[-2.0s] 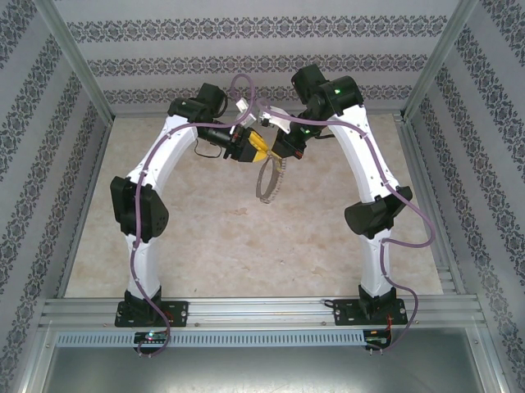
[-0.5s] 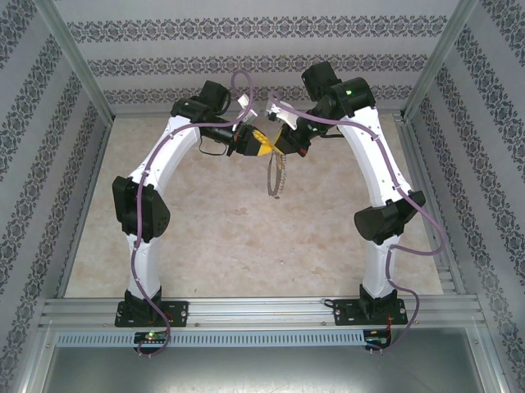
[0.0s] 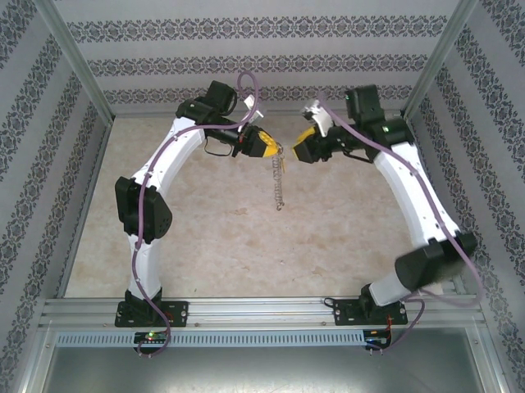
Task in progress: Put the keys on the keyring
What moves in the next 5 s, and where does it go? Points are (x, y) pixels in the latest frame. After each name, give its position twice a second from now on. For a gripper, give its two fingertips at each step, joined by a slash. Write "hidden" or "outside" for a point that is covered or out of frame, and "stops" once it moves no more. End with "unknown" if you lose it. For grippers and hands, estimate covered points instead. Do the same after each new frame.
metal plate with keyrings: (278, 178) (277, 174) (275, 169) (275, 166) (277, 169) (278, 172) (278, 169) stops
robot's right gripper: (291, 150)/(297, 142) (279, 171)/(287, 163) (275, 171)/(284, 162) (277, 166)/(284, 159) (277, 167)/(278, 166) (291, 156)/(296, 150) (287, 153)/(291, 148) (281, 151)/(281, 151) (277, 163)/(278, 160) (290, 153)/(292, 148) (284, 154)/(286, 151)

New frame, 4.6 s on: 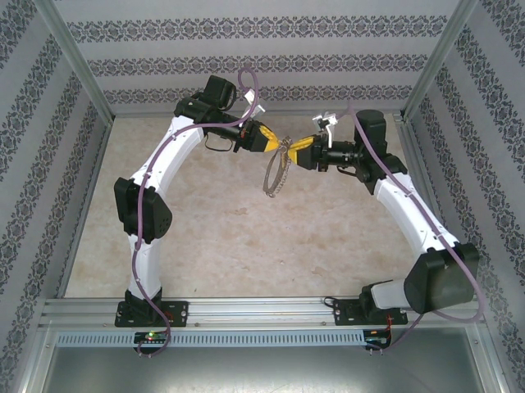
metal plate with keyrings: (277, 167) (275, 167) (272, 168) (266, 170) (273, 169) (271, 170) (274, 171) (275, 166) (269, 164) (269, 176) (276, 178)
robot's left gripper: (277, 146)/(277, 146) (277, 146)/(277, 146) (277, 146)/(277, 146) (277, 145)/(277, 146) (278, 145)/(277, 146) (278, 145)/(278, 145) (278, 145)/(278, 145) (278, 140)/(277, 144) (265, 134)/(264, 142) (263, 141)/(261, 148) (268, 146)/(266, 153)
robot's right gripper: (288, 154)/(291, 149) (283, 153)/(285, 150) (284, 151)/(284, 150) (277, 155)/(277, 155) (284, 158)/(286, 155) (283, 154)/(285, 150) (280, 147)/(282, 144) (281, 142)/(281, 142) (278, 139)/(278, 139) (276, 151)/(276, 150) (275, 153)/(275, 153)

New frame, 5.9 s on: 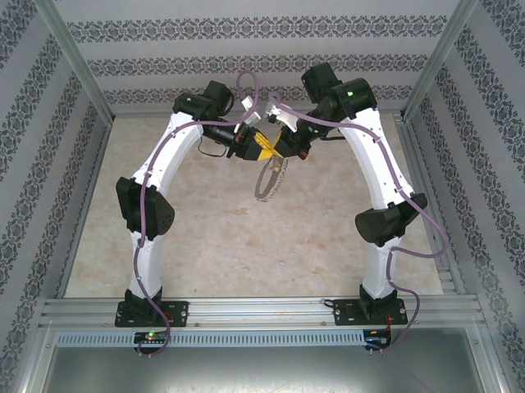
robot's left gripper: (272, 154)/(271, 156) (273, 152)/(273, 152) (275, 150)/(275, 151) (275, 150)/(275, 150) (275, 150)/(275, 150) (276, 149)/(276, 149) (276, 148)/(276, 148) (276, 149)/(276, 149) (275, 145)/(274, 150) (266, 145)/(265, 154) (260, 145)/(259, 152)
robot's right gripper: (273, 152)/(274, 152) (277, 154)/(280, 146) (291, 159)/(298, 152) (281, 156)/(285, 150) (273, 163)/(274, 162) (273, 166)/(276, 161) (277, 161)/(281, 156) (276, 154)/(278, 151) (276, 152)/(276, 152) (273, 138)/(273, 138) (276, 157)/(276, 156)

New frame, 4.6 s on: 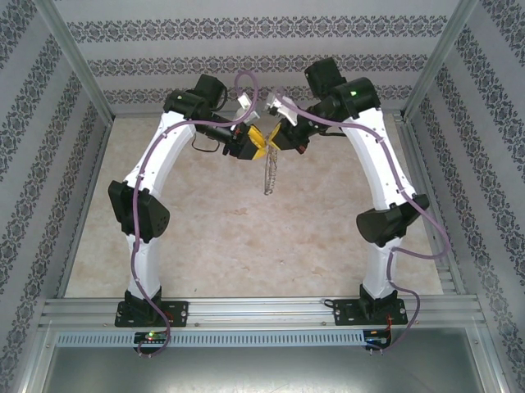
metal plate with keyrings: (271, 168) (275, 183) (274, 183) (274, 183) (273, 181) (270, 178) (270, 177) (272, 175) (270, 171) (272, 172) (274, 174)
key with yellow tag: (274, 160) (278, 171) (277, 171) (277, 172) (277, 172) (278, 171) (277, 167) (276, 160) stops
robot's right gripper: (272, 143)/(272, 143) (275, 157)/(276, 157) (273, 157)/(273, 157) (274, 157)/(274, 157) (274, 157)/(274, 156) (274, 158)/(274, 158) (275, 153)/(275, 153) (275, 144)/(275, 144) stops

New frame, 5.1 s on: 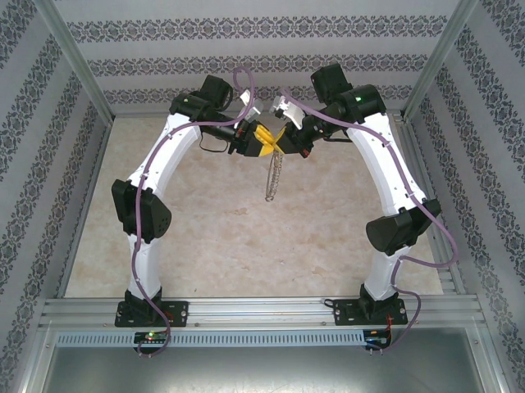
key with yellow tag: (277, 161) (277, 164) (278, 160) (279, 159) (278, 158) (279, 156) (282, 152) (285, 150) (287, 148) (290, 147) (291, 144)
robot's right gripper: (275, 147)/(275, 147) (275, 147)/(275, 147) (286, 147)/(291, 139) (279, 175)/(287, 166) (272, 165)/(280, 157) (275, 161)/(276, 161) (278, 156)/(278, 156) (281, 154)/(281, 153) (291, 156)/(292, 155) (290, 153)/(290, 152) (293, 149)/(294, 148)

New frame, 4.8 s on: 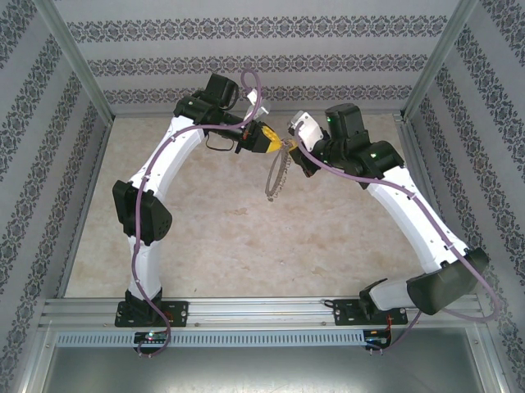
metal plate with keyrings: (279, 170) (281, 168) (290, 149) (280, 155) (237, 173) (228, 194) (241, 205) (247, 204) (252, 203) (257, 201) (258, 201)
key with yellow tag: (291, 147) (292, 141) (293, 129) hidden hidden hidden hidden hidden hidden (291, 190) (291, 190)
robot's left gripper: (279, 146)/(279, 146) (280, 144)/(279, 144) (278, 146)/(278, 150) (236, 131)/(240, 138) (202, 108)/(211, 112) (200, 110)/(209, 114) (201, 110)/(210, 114) (201, 111)/(211, 115) (201, 111)/(211, 116) (187, 122)/(210, 129) (160, 170)/(189, 174)
robot's right gripper: (292, 151)/(292, 150) (295, 146)/(295, 145) (298, 125)/(299, 124) (288, 138)/(288, 138) (241, 159)/(242, 159) (255, 188)/(256, 187) (268, 198)/(268, 198) (286, 195)/(287, 195) (304, 193)/(315, 187) (314, 165)/(342, 162) (340, 165)/(369, 169)

